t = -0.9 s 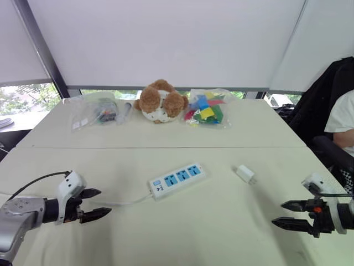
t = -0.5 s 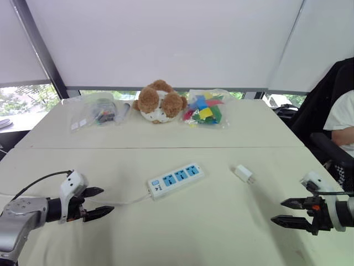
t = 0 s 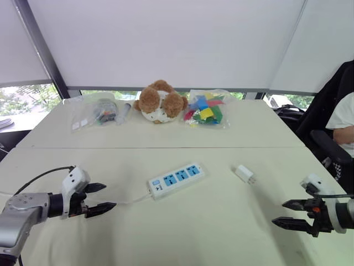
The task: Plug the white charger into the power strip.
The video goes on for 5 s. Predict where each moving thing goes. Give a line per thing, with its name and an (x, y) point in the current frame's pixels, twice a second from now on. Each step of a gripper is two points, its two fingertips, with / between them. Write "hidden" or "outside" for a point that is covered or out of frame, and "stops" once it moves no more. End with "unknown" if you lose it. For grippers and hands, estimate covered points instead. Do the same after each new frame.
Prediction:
white and blue power strip: (176, 181) (176, 181) (181, 180) (187, 189) (188, 189) (189, 188) (190, 188) (190, 189) (189, 189) (187, 191) (185, 192)
white charger: (244, 173) (243, 173) (248, 175) (247, 173) (249, 174) (251, 175) (252, 175) (226, 146) (214, 150) (208, 168) (204, 180)
left gripper: (107, 186)/(117, 204) (138, 172)/(144, 194) (158, 176)/(166, 197) (164, 181)/(170, 202) (165, 180)/(171, 202) (166, 180)/(171, 202) (167, 180)/(172, 202) (168, 179)/(171, 200) (167, 178)/(169, 199) (166, 179)/(167, 199) (165, 179)/(165, 200)
right gripper: (282, 205)/(272, 221) (256, 179)/(249, 196) (243, 188)/(236, 206) (263, 165)/(251, 178) (258, 168)/(249, 178) (252, 172)/(247, 178) (252, 172)/(249, 178) (227, 142)/(222, 149) (215, 145)/(210, 152) (208, 163)/(204, 170) (204, 174)/(200, 182)

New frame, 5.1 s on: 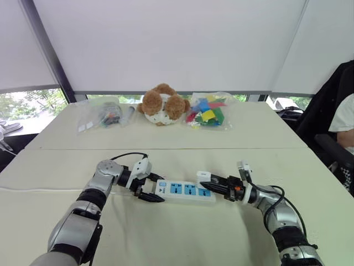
white and blue power strip: (185, 192) (184, 194) (182, 196) (178, 198) (177, 200) (178, 201) (183, 201) (187, 200) (189, 197) stops
white charger: (204, 180) (202, 182) (200, 185) (196, 187) (194, 189) (196, 190) (201, 190) (208, 188) stops
left gripper: (165, 180)/(165, 200) (163, 181)/(164, 202) (161, 184)/(162, 204) (156, 186)/(157, 207) (156, 188)/(157, 210) (157, 189)/(159, 211) (162, 189)/(163, 210) (167, 187)/(168, 208) (168, 185)/(169, 206) stops
right gripper: (204, 175)/(200, 183) (202, 177)/(199, 185) (200, 180)/(196, 188) (196, 183)/(193, 191) (194, 185)/(191, 193) (196, 186)/(193, 194) (200, 184)/(197, 195) (202, 177)/(201, 200) (200, 180)/(200, 200) (201, 180)/(201, 190) (200, 180)/(199, 189)

